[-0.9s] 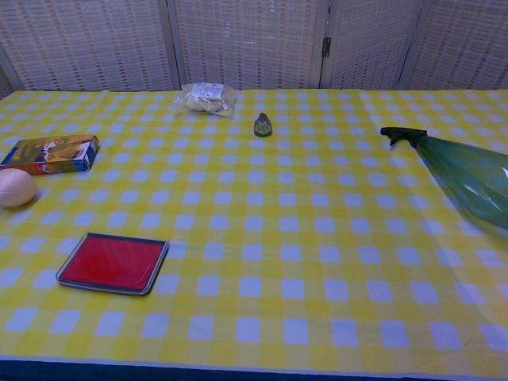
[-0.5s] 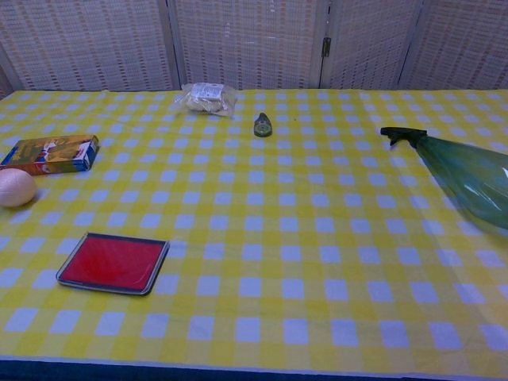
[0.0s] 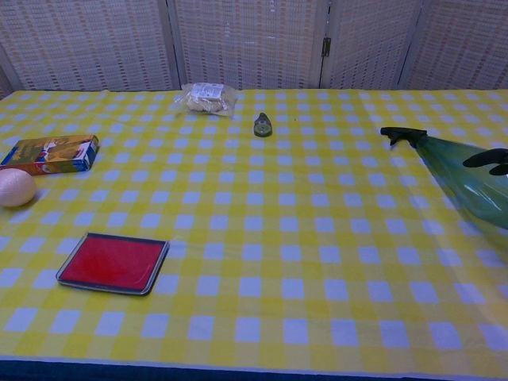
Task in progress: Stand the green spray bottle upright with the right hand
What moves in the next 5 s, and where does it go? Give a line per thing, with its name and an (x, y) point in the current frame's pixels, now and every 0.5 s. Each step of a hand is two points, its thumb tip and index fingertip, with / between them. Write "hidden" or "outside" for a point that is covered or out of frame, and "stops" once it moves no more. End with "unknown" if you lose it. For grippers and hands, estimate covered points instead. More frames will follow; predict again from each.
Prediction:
green spray bottle: (473, 173) (474, 168) (481, 158) (485, 152) (486, 151) (486, 151) (486, 151) (485, 152) (474, 131) (443, 98) (411, 92)
right robot hand: (506, 218)/(463, 164) (500, 248)/(452, 193) (506, 229)/(494, 177) outside outside (487, 124)/(464, 87) (473, 147)/(454, 114) (477, 160)/(458, 132) (463, 139)/(451, 110) (419, 87)/(422, 50) (406, 65)/(417, 28)

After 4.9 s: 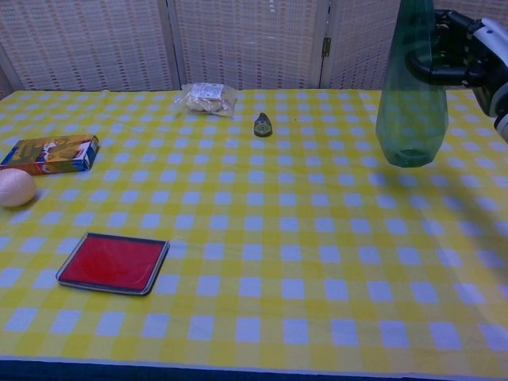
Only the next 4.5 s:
green spray bottle: (413, 86) (406, 116) (418, 118) (434, 122) (454, 125) (466, 133) (459, 125) (459, 123) (464, 128) (463, 126)
right robot hand: (408, 55)/(419, 19) (398, 108)/(406, 64) (415, 109)/(426, 58) (437, 112)/(449, 52) (459, 115)/(458, 60) (488, 115)/(485, 64) (497, 109)/(501, 59) outside outside outside

